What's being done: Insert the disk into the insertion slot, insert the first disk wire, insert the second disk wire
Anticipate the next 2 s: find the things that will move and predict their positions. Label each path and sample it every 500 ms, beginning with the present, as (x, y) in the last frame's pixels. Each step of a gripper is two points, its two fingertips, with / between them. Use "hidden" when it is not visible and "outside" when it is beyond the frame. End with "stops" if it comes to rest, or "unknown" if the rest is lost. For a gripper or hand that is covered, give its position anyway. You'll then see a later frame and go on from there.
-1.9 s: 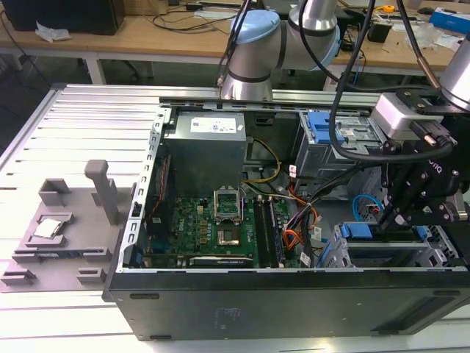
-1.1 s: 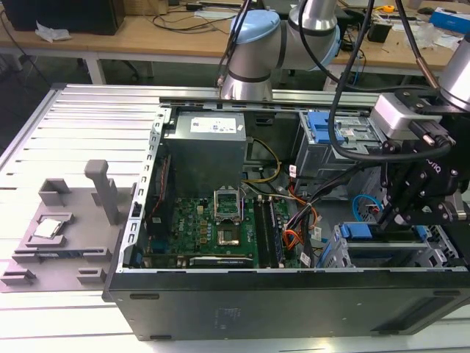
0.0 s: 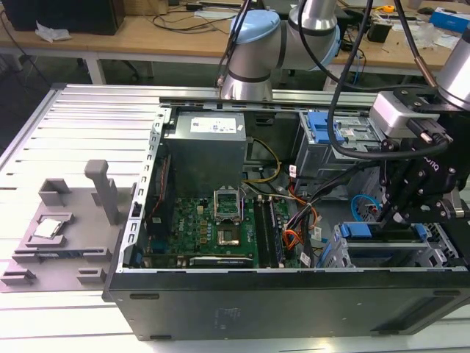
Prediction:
gripper: (389, 214)/(391, 218) (389, 209)/(395, 217) (394, 203)/(400, 211) (399, 202)/(400, 203) (402, 198)/(403, 199)

